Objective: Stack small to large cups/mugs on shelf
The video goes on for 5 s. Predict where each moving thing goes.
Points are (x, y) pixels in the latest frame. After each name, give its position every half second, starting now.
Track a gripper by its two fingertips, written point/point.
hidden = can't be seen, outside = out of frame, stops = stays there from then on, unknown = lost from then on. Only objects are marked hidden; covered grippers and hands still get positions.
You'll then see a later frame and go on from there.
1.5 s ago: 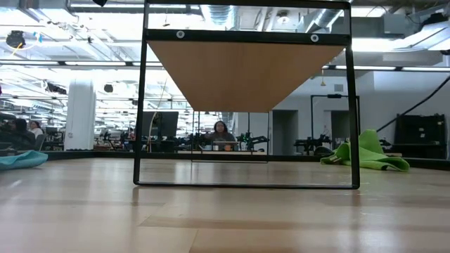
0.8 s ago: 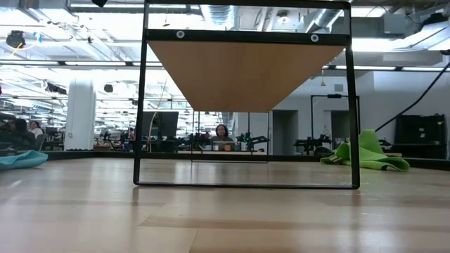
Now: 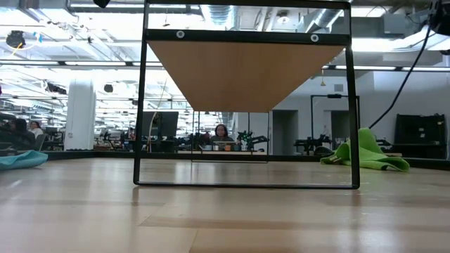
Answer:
clear glass cup: hidden hidden hidden (315, 22) (290, 25) (279, 34) (276, 38) stops
robot's right gripper: outside outside outside (320, 25)/(320, 25) (288, 35)/(288, 35) (278, 48)/(278, 48) (273, 54)/(273, 54) (269, 54)/(270, 55) (263, 49)/(267, 54) outside outside

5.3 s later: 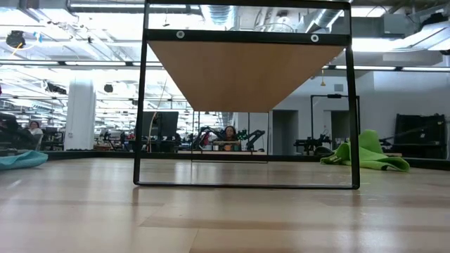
robot's left gripper: outside outside (97, 8)/(97, 8) (105, 29)/(105, 29) (109, 57)/(109, 56) (112, 65)/(112, 65) stops
robot's right gripper: outside outside outside (358, 10)/(351, 22) (352, 38)/(346, 49) (352, 46)/(347, 57) (351, 49)/(346, 60) stops

